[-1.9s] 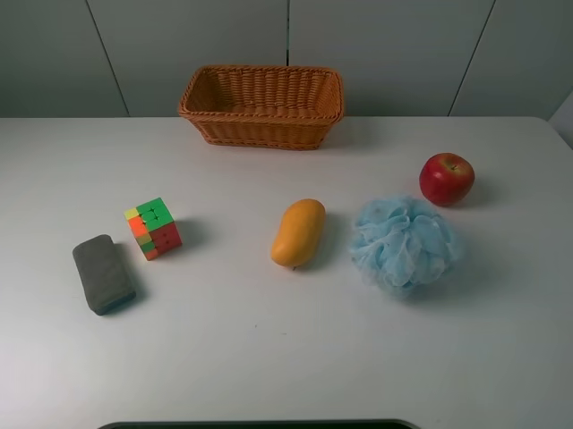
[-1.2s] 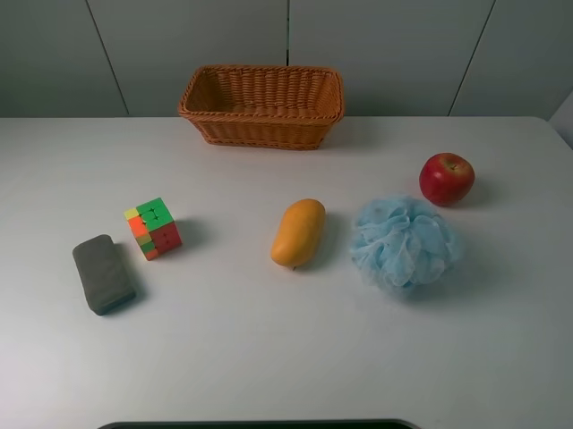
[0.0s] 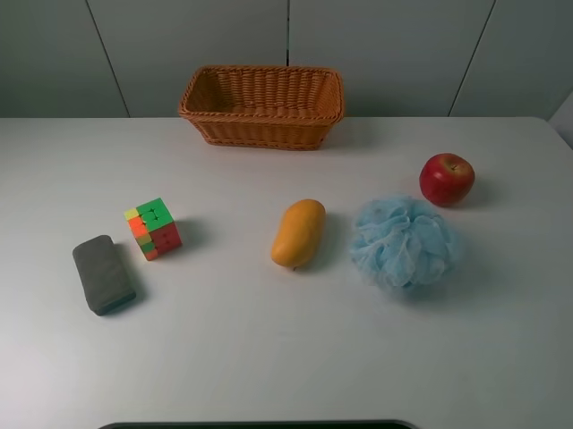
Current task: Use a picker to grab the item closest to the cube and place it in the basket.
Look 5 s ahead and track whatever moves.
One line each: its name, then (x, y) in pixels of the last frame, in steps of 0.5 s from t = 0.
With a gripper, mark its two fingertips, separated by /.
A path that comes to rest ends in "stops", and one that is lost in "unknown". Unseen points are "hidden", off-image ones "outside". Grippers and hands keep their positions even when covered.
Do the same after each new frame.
black robot gripper: outside outside outside (12, 124)/(98, 107) (43, 266)/(120, 243) (50, 295)/(122, 267) (53, 302)/(120, 270) (57, 309)/(119, 272) (76, 302)/(136, 271) (71, 306)/(133, 277) (76, 296)/(131, 270)

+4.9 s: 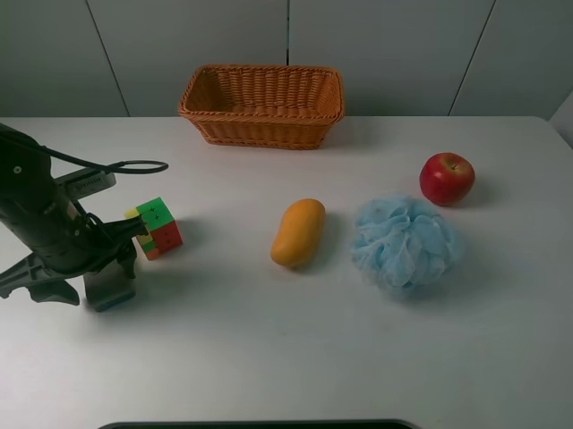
dark gray eraser block: (107, 272) (94, 238) (81, 205) (87, 154) (166, 33) (219, 42) (239, 75) (245, 97) (250, 110) stops
black robot gripper: (79, 304)/(134, 278) (68, 271)/(122, 245) (58, 239)/(111, 212) (66, 185)/(115, 159) (147, 45)/(187, 32) (201, 60)/(235, 52) (221, 94)/(255, 86) (213, 80)/(246, 79) outside outside outside

